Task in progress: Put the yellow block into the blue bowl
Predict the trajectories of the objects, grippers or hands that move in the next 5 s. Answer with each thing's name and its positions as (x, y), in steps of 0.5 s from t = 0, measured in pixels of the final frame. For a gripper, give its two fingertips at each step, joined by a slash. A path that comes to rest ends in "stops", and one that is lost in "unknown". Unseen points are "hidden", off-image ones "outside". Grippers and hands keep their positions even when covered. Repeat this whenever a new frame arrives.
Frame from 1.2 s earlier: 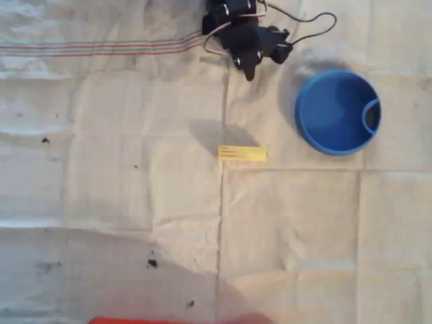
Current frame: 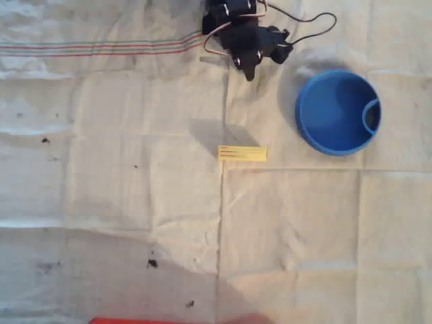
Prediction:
yellow block: (242, 153) (242, 153) (242, 153) (242, 153) (242, 153) (242, 153) (242, 153) (242, 153) (242, 153) hidden (265, 132)
gripper: (248, 78)/(248, 78) (252, 82)/(252, 82) (257, 84)/(257, 84) (256, 132)/(256, 132) (247, 142)/(247, 147) (240, 144)/(241, 171) (236, 142)/(235, 168) (235, 140)/(235, 166) (235, 139)/(235, 149) (236, 139)/(236, 145) (262, 126)/(263, 133)

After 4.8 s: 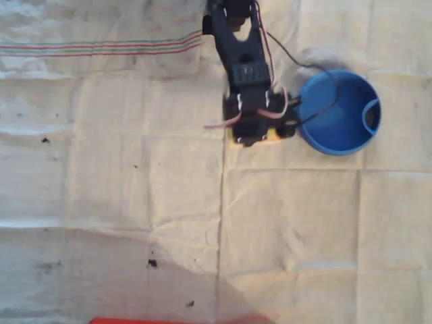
yellow block: (254, 136) (281, 126) (308, 117) (329, 107) (335, 103) (334, 107) stops
gripper: (246, 130)/(246, 136) (298, 113)/(300, 119) (315, 112)/(317, 119) (329, 102)/(332, 108) (327, 103)/(330, 109) (328, 103)/(340, 127) (333, 89)/(333, 89) (325, 73)/(325, 73) (267, 73)/(267, 73) (255, 70)/(255, 70) (249, 82)/(249, 82)

